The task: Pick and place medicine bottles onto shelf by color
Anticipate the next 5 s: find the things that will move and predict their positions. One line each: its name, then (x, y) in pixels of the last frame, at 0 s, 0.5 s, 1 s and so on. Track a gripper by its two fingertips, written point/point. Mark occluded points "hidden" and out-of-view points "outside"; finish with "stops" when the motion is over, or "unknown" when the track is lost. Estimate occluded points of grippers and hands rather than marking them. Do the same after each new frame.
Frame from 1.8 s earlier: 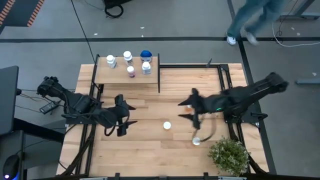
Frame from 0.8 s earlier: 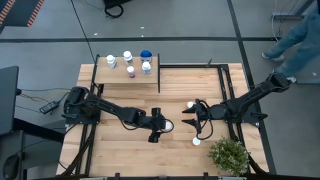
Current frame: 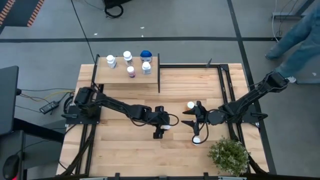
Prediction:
robot's left gripper: (168, 120)/(167, 130) (168, 121)/(168, 130) (169, 121)/(169, 131) (169, 122)/(169, 131) (170, 122)/(170, 131) (170, 123)/(170, 131) (166, 122)/(166, 129) (152, 111)/(152, 118) (135, 97)/(137, 104) (122, 84)/(126, 91) (115, 73)/(120, 79)

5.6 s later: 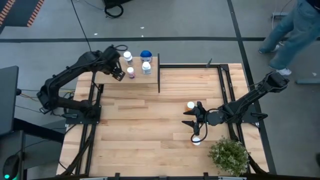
robot's left gripper: (113, 69)/(118, 73) (112, 69)/(118, 72) (112, 69)/(119, 73) (111, 68)/(118, 73) (117, 66)/(123, 72) (122, 72)/(126, 80) (136, 98)/(137, 105) (141, 116)/(141, 123) (141, 112)/(141, 119) (143, 112)/(142, 119) (144, 104)/(143, 110)
robot's right gripper: (182, 121)/(183, 113) (182, 121)/(183, 113) (182, 121)/(183, 113) (182, 121)/(183, 113) (182, 121)/(183, 113) (182, 121)/(183, 113) (182, 121)/(183, 113) (182, 119)/(184, 111) (182, 116)/(184, 109) (178, 109)/(181, 102) (180, 105)/(184, 98)

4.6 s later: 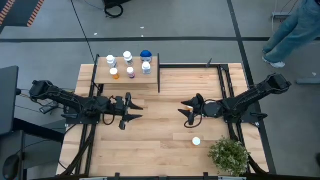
robot's right gripper: (178, 110)/(181, 103) (182, 104)/(186, 97) (188, 108)/(192, 101) (192, 107)/(198, 99) (190, 110)/(196, 102) (190, 109)/(196, 102) (189, 109)/(194, 101) stops

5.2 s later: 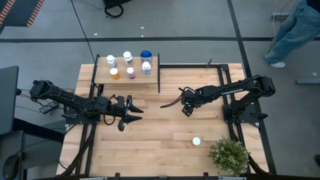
robot's left gripper: (144, 112)/(142, 118) (144, 112)/(142, 118) (144, 112)/(142, 118) (144, 112)/(142, 118) (144, 112)/(142, 118) (144, 112)/(142, 118) (144, 111)/(143, 116) (144, 109)/(143, 115) (144, 109)/(143, 115) (144, 105)/(144, 111) (144, 100)/(145, 105)

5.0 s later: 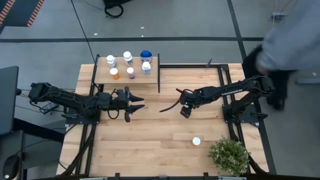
orange pill bottle with white cap: hidden hidden hidden (179, 105) (172, 99) (156, 89) (147, 97) (142, 103) (140, 106) (139, 109) (139, 111)
robot's left gripper: (144, 100)/(145, 105) (144, 100)/(145, 106) (144, 100)/(145, 106) (144, 99)/(144, 104) (139, 95)/(140, 101) (138, 94)/(139, 99) (132, 94)/(132, 99) (130, 94)/(131, 99) (130, 94)/(131, 98) (132, 94)/(132, 98) (132, 90)/(133, 95)
robot's right gripper: (183, 110)/(188, 102) (186, 109)/(191, 102) (186, 109)/(191, 104) (185, 110)/(188, 104) (171, 101)/(174, 95) (157, 92)/(160, 86) (148, 99)/(150, 92) (141, 108)/(143, 101) (140, 109)/(142, 102) (139, 113)/(141, 106) (138, 115)/(140, 108)

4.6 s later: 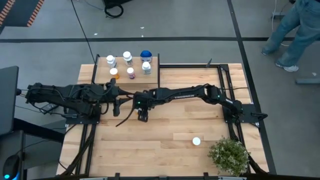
robot's left gripper: (132, 94)/(132, 98) (132, 90)/(133, 94) (133, 91)/(134, 95) (133, 90)/(134, 94) (133, 91)/(134, 94) (132, 92)/(133, 96) (134, 94)/(135, 98) (134, 95)/(135, 99) (138, 96)/(138, 99) (149, 98)/(150, 104) (141, 105)/(144, 114)
robot's right gripper: (138, 113)/(140, 106) (139, 115)/(140, 108) (138, 115)/(140, 108) (140, 117)/(141, 110) (139, 118)/(140, 110) (143, 118)/(144, 109) (153, 115)/(155, 106) (158, 112)/(159, 102) (174, 110)/(176, 100) (181, 112)/(182, 103) (182, 115)/(182, 105)

